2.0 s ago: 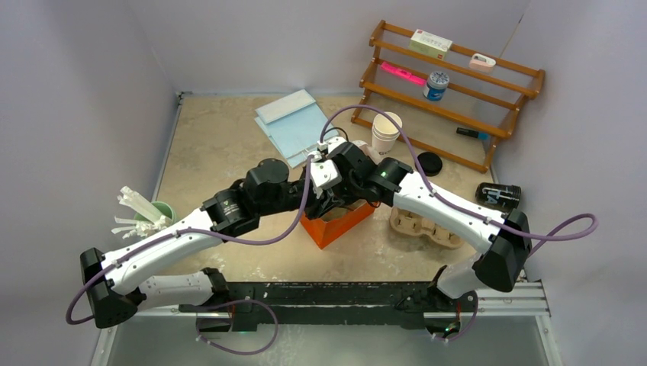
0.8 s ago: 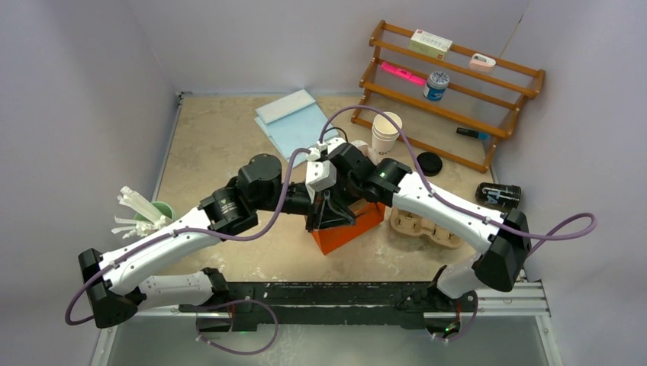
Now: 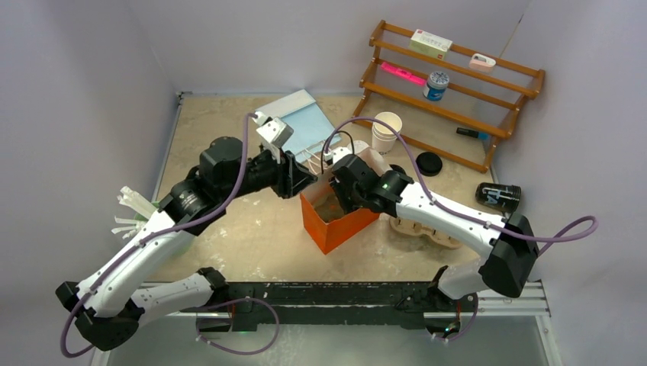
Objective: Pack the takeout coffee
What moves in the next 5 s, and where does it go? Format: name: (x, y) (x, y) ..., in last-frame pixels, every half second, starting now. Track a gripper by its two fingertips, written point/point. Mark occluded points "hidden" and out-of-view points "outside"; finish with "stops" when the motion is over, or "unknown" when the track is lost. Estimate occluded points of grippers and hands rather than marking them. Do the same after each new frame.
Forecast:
robot's left gripper: (310, 170)/(318, 177) (318, 169)/(326, 176) (319, 162)/(320, 162) (317, 159)/(318, 160) (318, 160)/(319, 161) (319, 158)/(320, 159) (315, 152)/(321, 155) (319, 151)/(320, 151) (321, 149)/(323, 150) (321, 148)/(325, 151) (312, 172)/(317, 180)
robot's right gripper: (342, 203)/(348, 199) (341, 201)/(347, 198) (342, 200)/(348, 196) (341, 202)/(347, 198) (342, 211)/(347, 208) (343, 215)/(349, 212) (343, 217)/(348, 214) (344, 219)/(349, 215) (344, 223)/(349, 220) stops

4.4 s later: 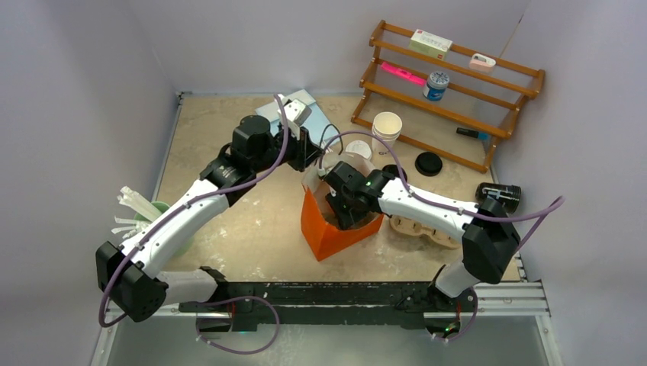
robot's left gripper: (322, 149)/(325, 151) (307, 162)/(313, 170) (345, 210)/(354, 221) (353, 207)/(360, 215) (366, 219)/(366, 221) (377, 239)/(378, 241) (372, 234)/(373, 236) (366, 223)/(369, 230) (309, 157)/(319, 164) (316, 166)/(326, 172) (322, 169)/(324, 170)

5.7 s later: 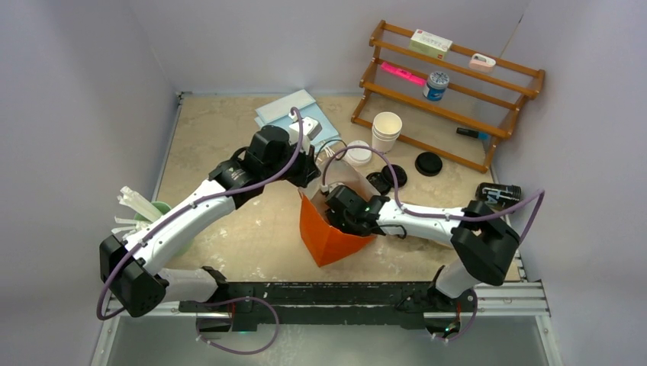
orange paper bag: (338, 211) (337, 211) (340, 207) (336, 207) (333, 206) (318, 199) (285, 178) (262, 165) stops
robot's left gripper: (319, 171)/(320, 172) (317, 171)/(318, 172) (318, 169)/(320, 170) (317, 169)/(319, 170) (314, 169)/(315, 170) (298, 169)/(300, 169) (251, 147)/(253, 147) (229, 138)/(239, 136) (206, 105)/(227, 102) (338, 125)/(358, 136) (345, 141)/(365, 154)
robot's right gripper: (337, 239)/(342, 236) (333, 240)/(338, 238) (329, 236)/(354, 224) (325, 202)/(353, 191) (342, 165)/(374, 157) (348, 157)/(380, 154) (378, 149)/(405, 156) (426, 150)/(440, 163) (468, 171)/(477, 192) (503, 186)/(511, 211) (503, 172)/(521, 196)

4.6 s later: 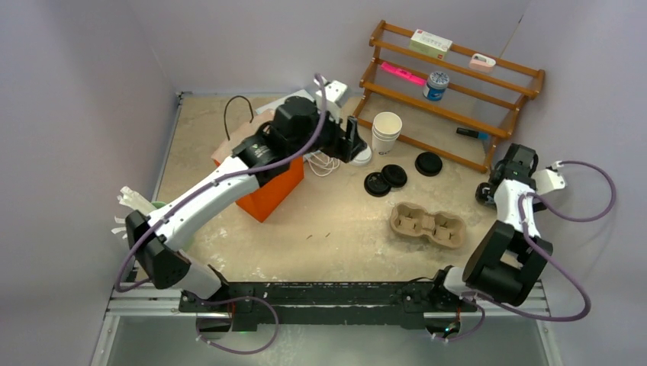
black coffee cup: (500, 196) (500, 196) (494, 192) (486, 189) (478, 185) (479, 179) (469, 170) (444, 172) (435, 183) stops
black coffee cup: (497, 195) (497, 195) (491, 191) (483, 188) (475, 184) (476, 178) (467, 170) (442, 173) (434, 185) stops
robot's left gripper: (345, 131)/(365, 143) (344, 141)/(364, 155) (342, 142)/(363, 155) (338, 156)/(359, 167) (328, 158)/(348, 171) (324, 163)/(345, 176) (318, 170)/(338, 184) (340, 184)/(357, 196) (355, 181)/(371, 194) (365, 181)/(381, 193) (371, 182)/(385, 192)
robot's right gripper: (503, 186)/(513, 212) (502, 171)/(522, 194) (507, 174)/(526, 197) (490, 167)/(504, 187) (482, 173)/(490, 186) (491, 172)/(491, 172) (461, 135)/(461, 135) (433, 158)/(433, 158) (423, 172)/(425, 172) stops

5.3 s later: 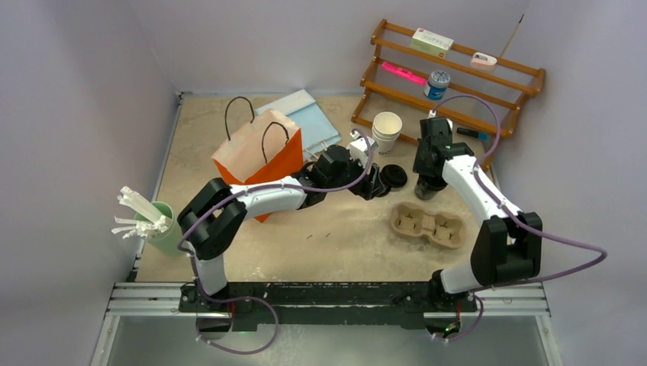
black coffee cup: (431, 183) (416, 181) (399, 185) (383, 190) (362, 213) (351, 228) stops
black coffee cup: (429, 185) (412, 182) hidden hidden (404, 177) (404, 177) (404, 177) (404, 177) (404, 177) (404, 179) (411, 182)
black cup lid: (393, 176) (384, 166) hidden hidden (382, 165) (382, 165) (382, 165) hidden hidden hidden (382, 165)
robot's left gripper: (370, 178)/(384, 188) (386, 183)/(397, 192) (386, 176)/(397, 186) (373, 172)/(384, 179) (341, 168)/(354, 178) (300, 188)/(318, 196) (297, 190)/(315, 199) (305, 196)/(322, 209) stops
robot's right gripper: (422, 170)/(422, 170) (420, 166)/(420, 166) (419, 152)/(419, 152) (412, 140)/(412, 140) (358, 204)/(358, 204) (344, 221)/(346, 220) (335, 214)/(359, 205) (356, 171)/(378, 171) (357, 177)/(377, 175) (379, 162)/(399, 161) (395, 171)/(397, 171)

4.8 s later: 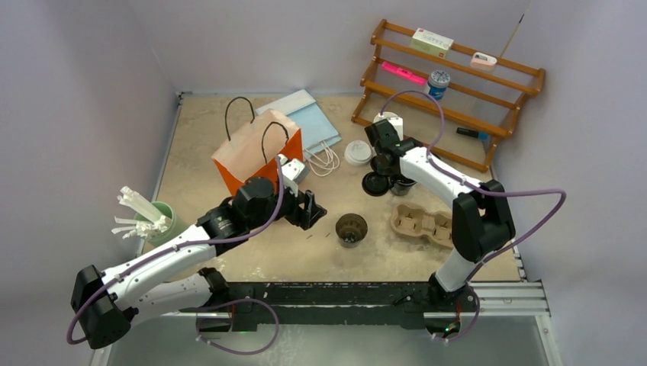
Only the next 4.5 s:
black coffee cup: (403, 180) (420, 184) (433, 186) (440, 187) stops
black cup lid: (382, 165) (382, 165) (382, 165) (382, 165) (382, 165) (382, 165) (381, 164) (377, 168) (364, 197) (352, 226)
robot's right gripper: (390, 168)/(395, 168) (428, 174)/(429, 174) (422, 167)/(442, 173) (382, 151)/(410, 156) (373, 156)/(398, 159) (375, 160)/(396, 164) (376, 159)/(394, 163) (369, 163)/(389, 164) (353, 209)/(371, 202) (343, 232)/(363, 224)

